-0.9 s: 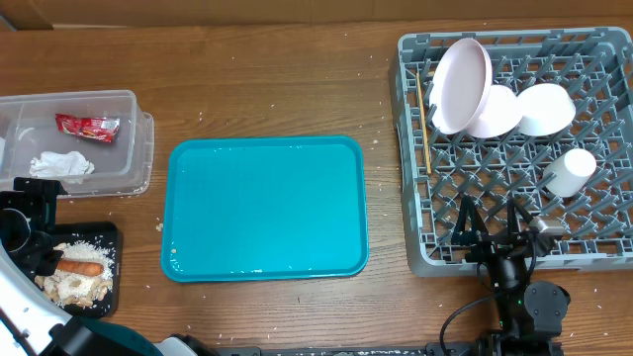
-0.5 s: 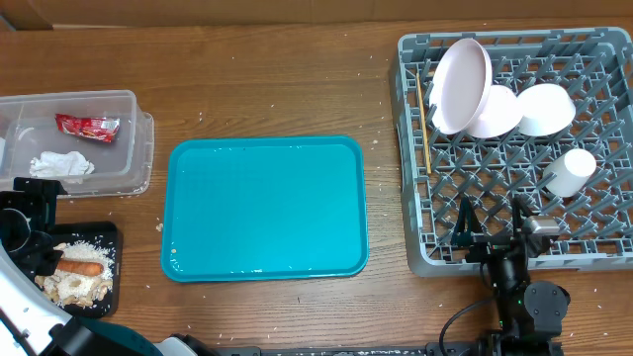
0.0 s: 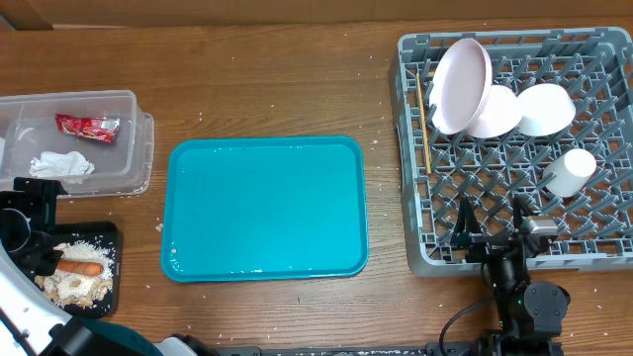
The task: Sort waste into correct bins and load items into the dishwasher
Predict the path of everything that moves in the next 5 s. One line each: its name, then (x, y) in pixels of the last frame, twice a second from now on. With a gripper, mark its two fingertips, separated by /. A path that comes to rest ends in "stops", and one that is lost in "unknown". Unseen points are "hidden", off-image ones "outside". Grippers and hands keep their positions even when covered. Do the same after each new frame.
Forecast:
robot's left gripper: (60, 250)/(64, 194) (60, 250)/(64, 194) (45, 268)/(55, 211) (39, 259)/(59, 201) (146, 198)/(187, 176) (171, 218)/(214, 205) (179, 219)/(223, 213) (188, 211)/(237, 213) (173, 208)/(225, 209) (160, 210)/(213, 208) (159, 210)/(213, 208)

